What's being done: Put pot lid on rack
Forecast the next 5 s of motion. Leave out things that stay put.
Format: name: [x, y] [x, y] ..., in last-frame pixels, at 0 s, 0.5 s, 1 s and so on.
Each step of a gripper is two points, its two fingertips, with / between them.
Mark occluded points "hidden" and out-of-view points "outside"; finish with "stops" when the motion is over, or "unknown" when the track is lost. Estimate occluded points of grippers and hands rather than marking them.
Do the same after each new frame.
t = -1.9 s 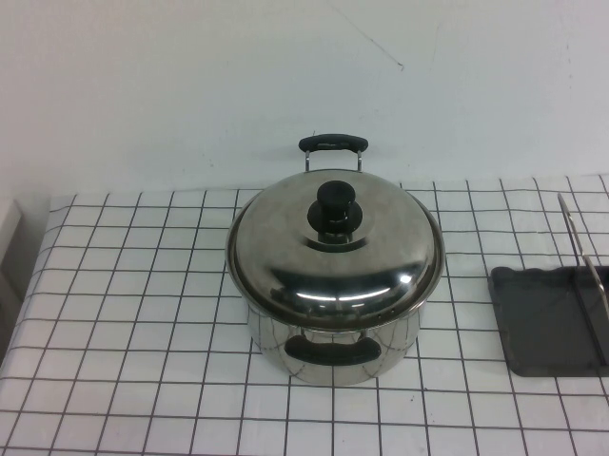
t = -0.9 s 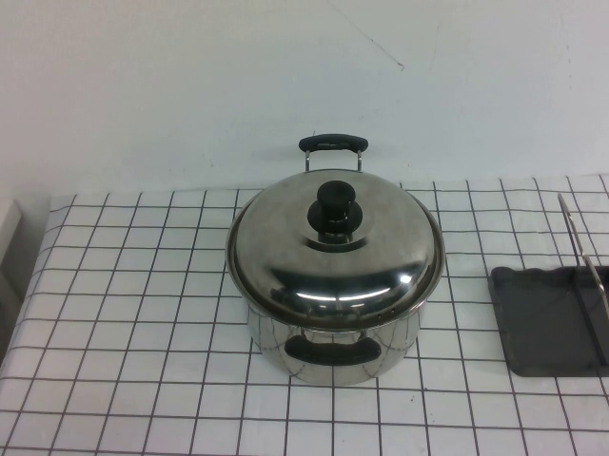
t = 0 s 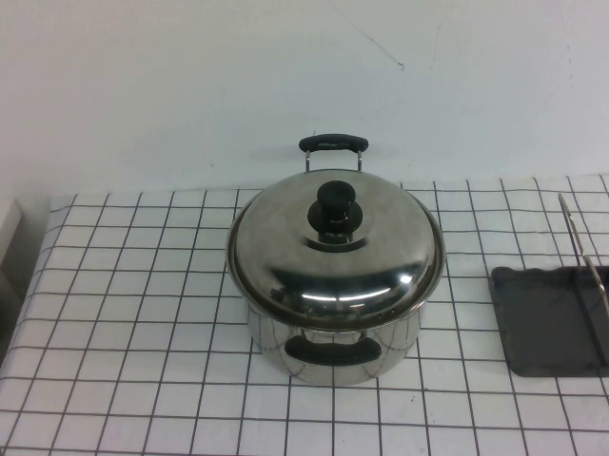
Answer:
steel pot lid with black knob: [335, 245] [335, 245] [335, 245] [335, 245] [335, 245] [336, 244] [344, 219] [392, 210] [435, 224] [438, 226] [431, 220]
robot's left gripper: outside [137, 185]/[137, 185] [258, 189]/[279, 206] [292, 161]/[346, 195] [323, 183]/[367, 212] [341, 187]/[364, 202] [347, 157]/[371, 173] [385, 111]/[411, 129] [409, 130]/[435, 136] [417, 137]/[443, 143] [403, 131]/[430, 135]
robot's right gripper: outside outside outside outside outside outside outside outside outside outside [603, 224]/[607, 244]

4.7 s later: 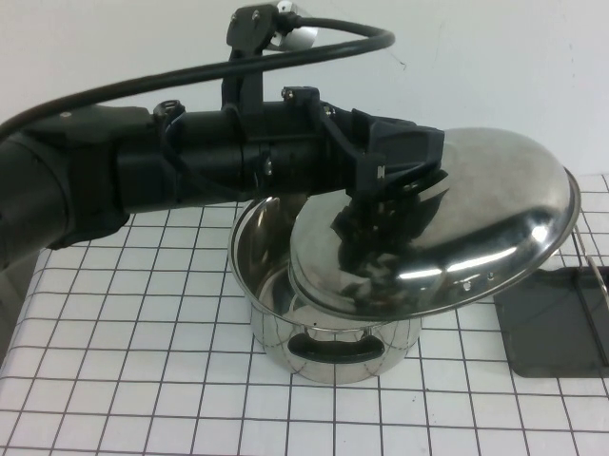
steel pot lid with black knob: [434, 223] [429, 218] [432, 213] [435, 208] [445, 205] [483, 211] [520, 217] [552, 209] [576, 182] [599, 184] [596, 194]
robot's left gripper: [409, 133]/[435, 139] [401, 130]/[428, 133] [415, 143]/[443, 145] [428, 133]/[458, 134] [412, 123]/[442, 123] [450, 114]/[480, 114] [503, 165]/[536, 166] [502, 164]/[535, 167] [478, 154]/[536, 165] [319, 128]/[321, 130] [224, 190]/[224, 190]
robot's right gripper: outside [599, 212]/[603, 236] [598, 182]/[599, 212] [598, 181]/[599, 213] [603, 178]/[606, 210] [597, 180]/[602, 213] [600, 186]/[605, 209] [599, 190]/[602, 201] [607, 153]/outside outside [601, 172]/[602, 172]

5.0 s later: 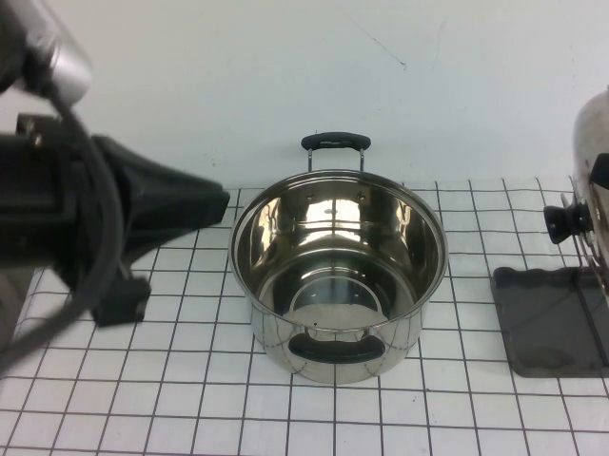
steel pot lid with black knob: [596, 194] [599, 192] [598, 200] [593, 229] [596, 245] [598, 256] stops
robot's left gripper: [224, 190]/[224, 190] [207, 239]/[207, 239] [206, 236]/[207, 237] [207, 236]/[207, 236] [209, 243]/[209, 243] [194, 246]/[194, 246] [93, 246]/[94, 247] outside outside stops
robot's right gripper: [601, 172]/[602, 172] [602, 167]/[603, 168] [599, 176]/[600, 177] [570, 200]/[584, 204] [588, 197]/outside outside outside outside outside outside outside

